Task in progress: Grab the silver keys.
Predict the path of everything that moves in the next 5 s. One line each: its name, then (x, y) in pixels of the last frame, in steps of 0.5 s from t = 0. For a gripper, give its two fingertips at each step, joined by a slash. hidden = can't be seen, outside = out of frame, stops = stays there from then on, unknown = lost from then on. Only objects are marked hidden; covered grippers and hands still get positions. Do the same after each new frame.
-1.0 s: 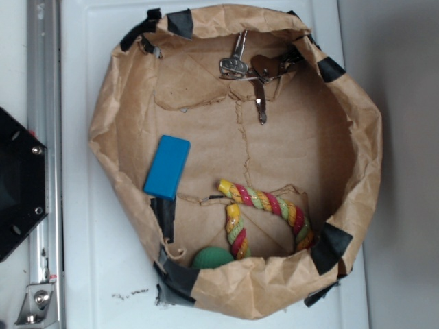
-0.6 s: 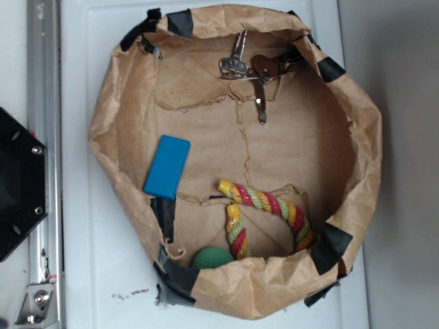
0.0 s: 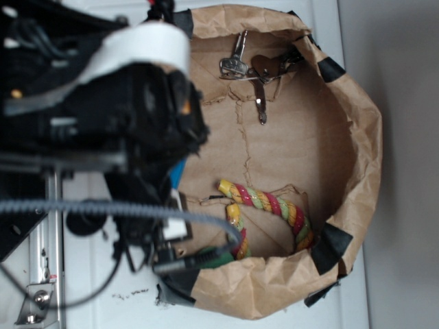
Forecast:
robot's right gripper: (160, 136)/(177, 225) (168, 87)/(197, 162) (179, 92)/(211, 163) (181, 92)/(214, 163) (231, 112)/(262, 171) (254, 73)/(287, 130) (248, 52)/(279, 109) (237, 52)/(260, 111) (237, 62)/(251, 122) (238, 65)/(251, 124) (242, 67)/(254, 125)

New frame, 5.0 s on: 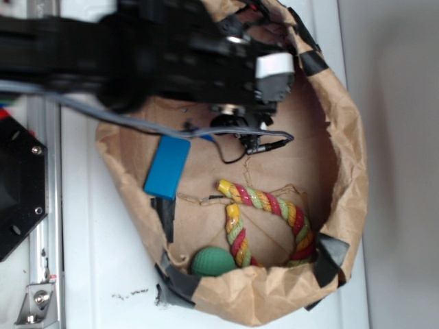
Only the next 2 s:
silver keys with brown fob: hidden (261, 71) (258, 78) (256, 81) (255, 84)
robot's right gripper: (242, 67)/(254, 125) (256, 78)/(266, 131) (253, 97)/(257, 122) (250, 100)/(252, 116) (247, 92)/(250, 108)

